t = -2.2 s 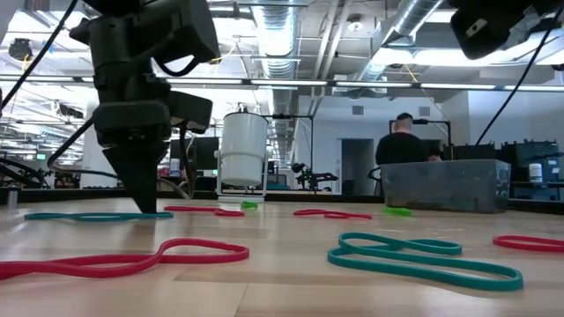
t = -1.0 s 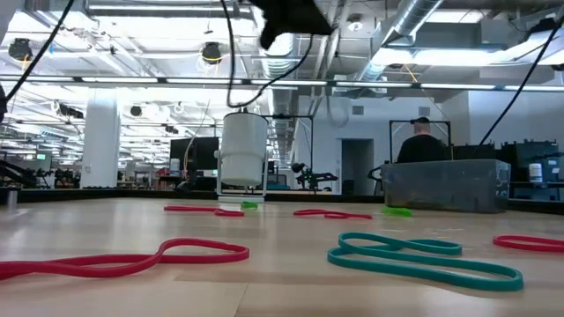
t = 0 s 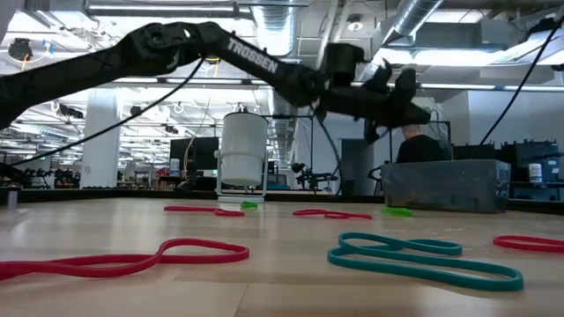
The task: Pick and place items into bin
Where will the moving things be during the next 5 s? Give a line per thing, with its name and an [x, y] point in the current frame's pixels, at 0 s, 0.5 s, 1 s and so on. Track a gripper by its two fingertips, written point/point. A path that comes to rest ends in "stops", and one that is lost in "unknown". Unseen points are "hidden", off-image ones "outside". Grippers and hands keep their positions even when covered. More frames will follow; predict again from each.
teal rubber band: [437, 141] [441, 156] [445, 171] [447, 188] hidden hidden hidden hidden hidden hidden hidden
teal rubber band: [421, 261] [421, 261] [421, 261] [421, 261] [421, 261] [421, 261] [421, 261] [421, 261] [422, 259] [421, 257] [402, 253]
robot's left gripper: [430, 111]/[430, 111] [422, 139]/[422, 139] [419, 143]/[426, 139] [415, 162]/[423, 156] [413, 48]/[418, 38] outside outside outside outside outside outside
robot's right gripper: outside outside outside outside outside outside [403, 12]/[394, 25] [360, 132]/[349, 140] [360, 236]/[351, 237] [377, 254]/[366, 250] [332, 229]/[327, 224]

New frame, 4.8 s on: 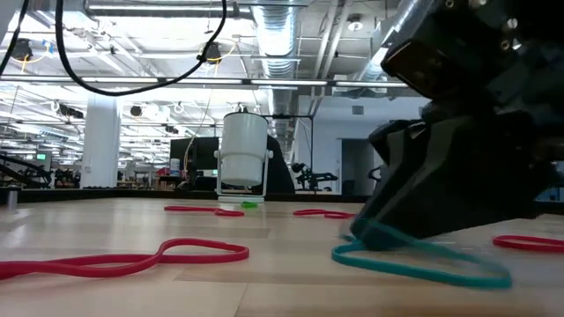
teal rubber band: [420, 256] [376, 248] [378, 161] [392, 99] [458, 134] [462, 175] hidden hidden hidden hidden hidden
robot's right gripper: [361, 244]/[353, 237] [317, 231]/[313, 227] [322, 199]/[322, 199] [410, 46]/[410, 46] [453, 108]/[453, 108] [459, 149]/[459, 149] [442, 160]/[446, 160] [391, 123]/[395, 124] [394, 153]/[393, 155] [396, 204]/[395, 204] [396, 214]/[396, 214]

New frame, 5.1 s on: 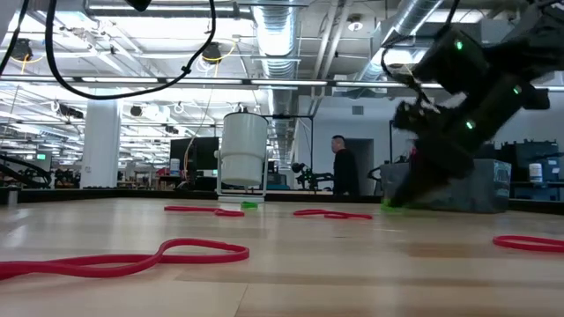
small green rubber band: [392, 207] [404, 181] [414, 160] hidden hidden hidden hidden hidden hidden hidden hidden
robot's left gripper: outside outside outside outside outside outside outside outside [230, 65]/[238, 59] [256, 183]/[264, 183] [247, 200]/[252, 202]
robot's right gripper: [393, 207]/[393, 207] [394, 103]/[394, 103] [415, 159]/[416, 159] [415, 185]/[415, 185] [407, 185]/[410, 185] [404, 186]/[409, 184] [405, 163]/[409, 162] [355, 59]/[356, 64] outside outside outside

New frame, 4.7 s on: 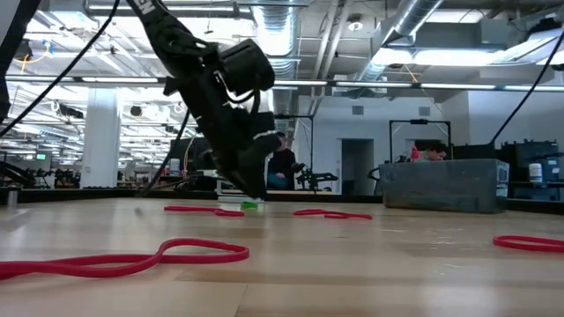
small green rubber band: [249, 205] [251, 206] [253, 206] [256, 205] [320, 137] [356, 72] [401, 116] [407, 166] hidden hidden hidden
robot's left gripper: [257, 197]/[263, 198] [248, 205]/[254, 207] [250, 208]/[256, 209] [252, 206]/[253, 207] [335, 125]/[335, 125] [361, 45]/[361, 45] [406, 94]/[406, 94] [406, 154]/[406, 154] [399, 166]/[401, 165] [415, 86]/[418, 80] [319, 3]/[319, 1]
robot's right gripper: outside outside outside outside outside outside outside outside outside [542, 12]/[528, 30] [454, 71]/[451, 80]

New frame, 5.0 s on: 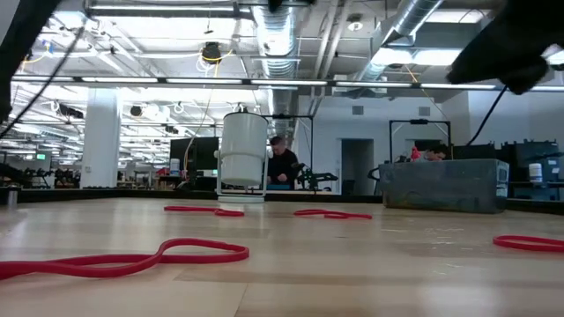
red rubber band: [332, 214] [332, 214] [332, 214] [332, 214] [331, 213] [327, 211] [355, 200] [404, 181] [454, 163] [469, 167] hidden
robot's left gripper: [319, 3]/[319, 1] outside outside [166, 51]/[166, 51] [180, 70]/[179, 69] [180, 69]/[179, 68] [180, 70]/[179, 68] [179, 73]/[178, 71] [178, 75]/[178, 73] [178, 76]/[177, 75] [176, 79]/[176, 78]
robot's right gripper: [454, 71]/[451, 80] [356, 183]/[357, 182] [334, 196]/[336, 196] [334, 200]/[336, 200] [336, 202]/[338, 202] [324, 227]/[327, 224] [336, 211]/[336, 211] [421, 86]/[422, 86] [463, 108]/[463, 108] [473, 148]/[473, 148] [474, 158]/[474, 158]

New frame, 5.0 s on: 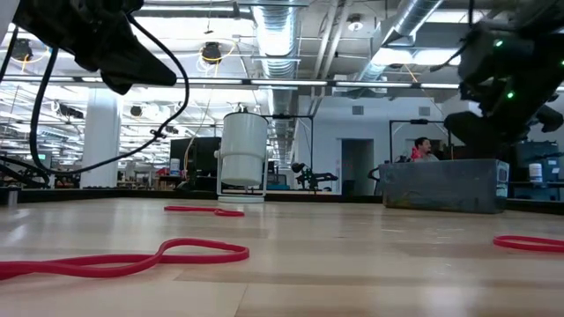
robot's left gripper: [176, 79]/[176, 78] [173, 86]/[172, 85] [173, 86]/[172, 85] [174, 95]/[173, 93] [183, 161]/[184, 161] [202, 211]/[202, 212] [204, 215]/[205, 216] [198, 220]/[198, 220] [231, 186]/[231, 186] [197, 201]/[197, 202] [206, 210]/[208, 212]
robot's right gripper: [474, 158]/[474, 158] [468, 172]/[469, 171] [456, 168]/[463, 165] [378, 103]/[382, 105] [328, 116]/[331, 119] [326, 111]/[329, 114] [329, 115]/[331, 117] [329, 115]/[331, 118] [330, 116]/[332, 118] stops

